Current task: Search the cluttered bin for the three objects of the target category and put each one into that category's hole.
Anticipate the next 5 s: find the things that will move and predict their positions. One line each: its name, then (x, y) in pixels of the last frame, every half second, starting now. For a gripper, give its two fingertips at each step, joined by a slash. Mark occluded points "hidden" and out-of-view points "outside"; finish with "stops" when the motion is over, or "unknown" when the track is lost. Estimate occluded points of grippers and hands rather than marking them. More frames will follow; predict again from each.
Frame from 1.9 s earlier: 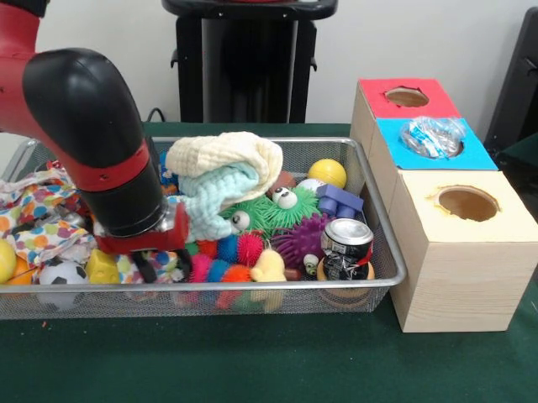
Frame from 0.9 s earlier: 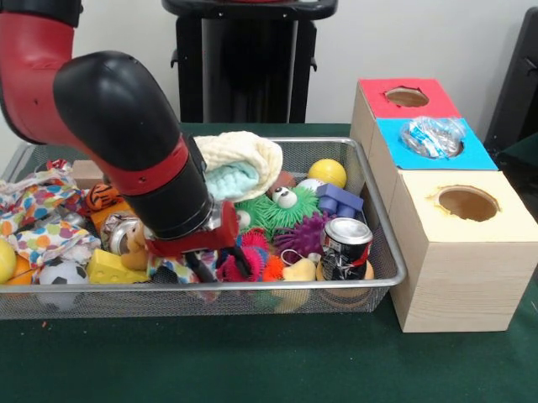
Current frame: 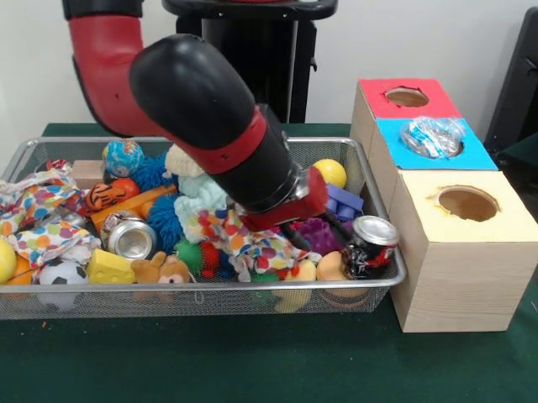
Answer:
polka-dot cloth: (248, 243) (245, 241) (210, 252) (173, 256) (132, 257) (92, 255) (63, 246) (59, 250) (57, 259) (55, 260) (46, 263)
polka-dot cloth: (44, 218) (44, 218) (44, 218) (44, 218) (43, 218) (36, 218) (26, 218) (24, 217) stops
striped rubber caterpillar: (269, 263) (268, 263) (254, 263) (239, 262) stops
brown plush monkey: (161, 275) (161, 275) (155, 275) (142, 278) (117, 284) (115, 287) (116, 286) (126, 286) (143, 280) stops
gripper: (336, 247)/(307, 255) (343, 239)/(314, 247) (299, 250)/(269, 257) (233, 242)/(201, 248) (163, 236)/(129, 239) (100, 236)/(64, 237) (54, 237)/(18, 237) (46, 243)/(10, 244) (50, 262)/(16, 264) (47, 261)/(12, 262) (19, 264)/(19, 264)

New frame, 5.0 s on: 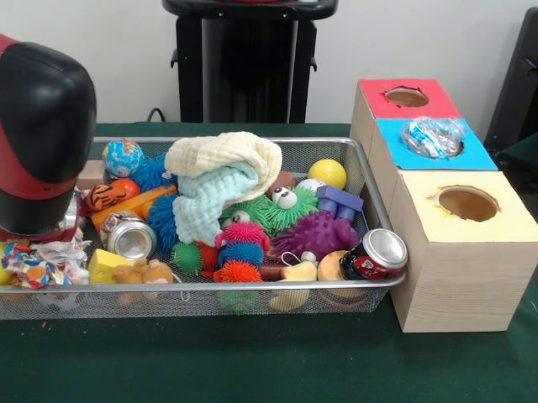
polka-dot cloth: (46, 263) (62, 261) (112, 259) (120, 261) (141, 260) (160, 259) (165, 254) (159, 250) (144, 244) stops
polka-dot cloth: (21, 214) (21, 212) (25, 210) (29, 208) (33, 207) stops
brown plush monkey: (143, 280) (145, 281) (158, 284) (169, 287) (186, 290) (195, 292) (195, 291) (192, 290) stops
yellow cheese wedge: (113, 269) (126, 269) (161, 272) (169, 273) (170, 277) (150, 283) (149, 283) (149, 283) hidden hidden hidden
small soccer ball: (59, 286) (75, 286) (103, 286) (112, 286) (118, 285) (88, 284) (85, 285) stops
small orange basketball: (12, 278) (15, 278) (26, 274) stops
gripper: (20, 263)/(20, 263) (72, 259)/(72, 259) (125, 264)/(125, 264) (138, 266)/(138, 266) (165, 261)/(159, 262) (196, 260)/(165, 264) (194, 251)/(161, 254) (176, 219)/(144, 222) (157, 205)/(125, 207) (111, 185)/(78, 184) (56, 175)/(22, 172)

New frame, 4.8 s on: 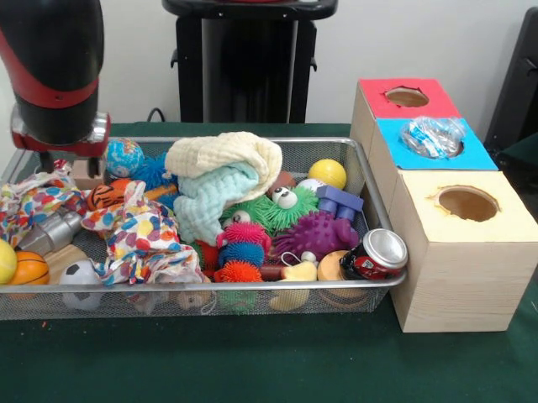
polka-dot cloth: (36, 205) (36, 205) (35, 207) (34, 208) (34, 209) (34, 211) (36, 215) (40, 219) (36, 222) (39, 227) (51, 233)
small soccer ball: (82, 285) (82, 285) (81, 285) (81, 285) (81, 285) (81, 285) (81, 285) (80, 285) (81, 285) (89, 285) (99, 285)
small orange basketball: (26, 274) (26, 274) (25, 274) (24, 274) (24, 274) (24, 274) (25, 274) (28, 277) (31, 282) (38, 286) (49, 286)
silver toy robot: (50, 233) (50, 233) (47, 233) (46, 233) (46, 234) (46, 236) (47, 238) (48, 241) (51, 246) (61, 252) (76, 254)
gripper: (93, 179)/(60, 177) (46, 178)/(12, 175) (29, 200)/outside (30, 202)/outside (28, 203)/outside (24, 212)/outside (36, 233)/(6, 228) (49, 246)/(22, 240) (27, 249)/(27, 249) (37, 251)/(37, 251) (62, 255)/(62, 255)

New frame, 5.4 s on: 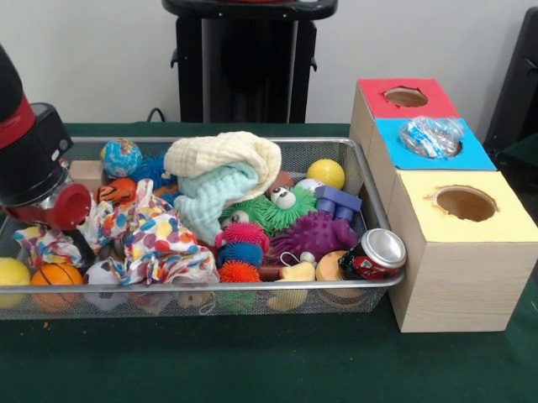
polka-dot cloth: (158, 242) (170, 243) (192, 240) (204, 240) (203, 240) (192, 237) (186, 234) stops
polka-dot cloth: (61, 236) (77, 240) (108, 239) (149, 239) (140, 238) (102, 235) (67, 224) (44, 226) (38, 230) stops
striped rubber caterpillar: (240, 264) (243, 264) (259, 264) (265, 263) stops
brown plush monkey: (191, 290) (198, 290) (220, 289) stops
small soccer ball: (107, 285) (117, 285) (139, 282) (149, 284) stops
small orange basketball: (56, 287) (65, 286) (83, 285) (65, 285) stops
silver toy robot: (82, 254) hidden (103, 259) (100, 261) (97, 261) (87, 264) (88, 256) (92, 255) stops
gripper: (80, 261)/(80, 261) (99, 263)/(99, 263) (141, 255)/(141, 255) (188, 251)/(188, 251) (171, 246)/(150, 242) (108, 243)/(77, 238) (72, 229)/(39, 224) (46, 200)/(12, 193) (30, 181)/outside (53, 166)/(18, 158) (100, 156)/(66, 150)

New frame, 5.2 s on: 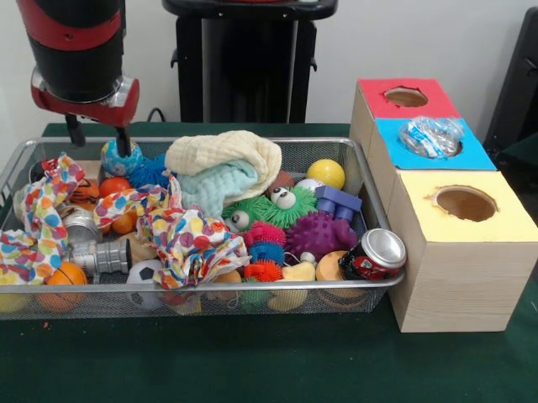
polka-dot cloth: (184, 233) (184, 233) (184, 233) (184, 233) (184, 234) (182, 237) (182, 239) (182, 239) (182, 239) (177, 241) (172, 249)
cream and mint towel: (222, 174) (222, 174) (222, 174) (222, 174) (220, 174) (222, 176) (225, 177) (225, 178) (223, 179) (202, 173) (145, 183)
gripper: (113, 153)/(80, 146) (135, 143)/(104, 136) (158, 132)/(128, 125) (189, 130)/(161, 125) (196, 170)/(172, 165) (194, 198)/(173, 192) (205, 218)/(184, 212) (201, 224)/(197, 223) (196, 223)/(192, 222) (159, 216)/(154, 215) (84, 228)/(78, 226)

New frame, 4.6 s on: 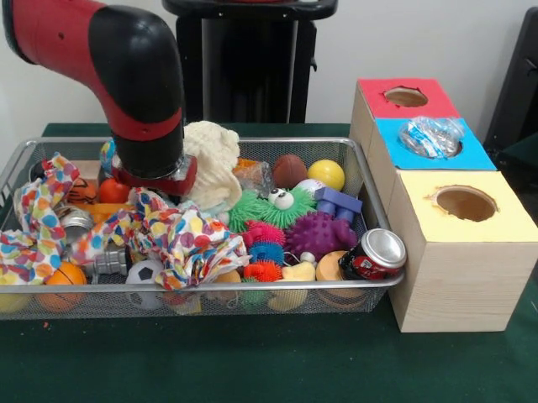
polka-dot cloth: (36, 229) (29, 236) (13, 235) (13, 234) (17, 236) stops
cream and mint towel: (199, 172) (139, 185) (77, 197) (85, 197) (101, 194) (117, 195) (122, 200) stops
gripper: (165, 216)/(160, 215) (96, 225)/(91, 224) (33, 232)/(1, 222) (34, 223)/(3, 213) (113, 163)/(88, 154) (150, 124)/(126, 114) (158, 126)/(137, 112) (166, 150)/(151, 134) (190, 160)/(178, 142) (222, 165)/(211, 146) (231, 192)/(223, 173)

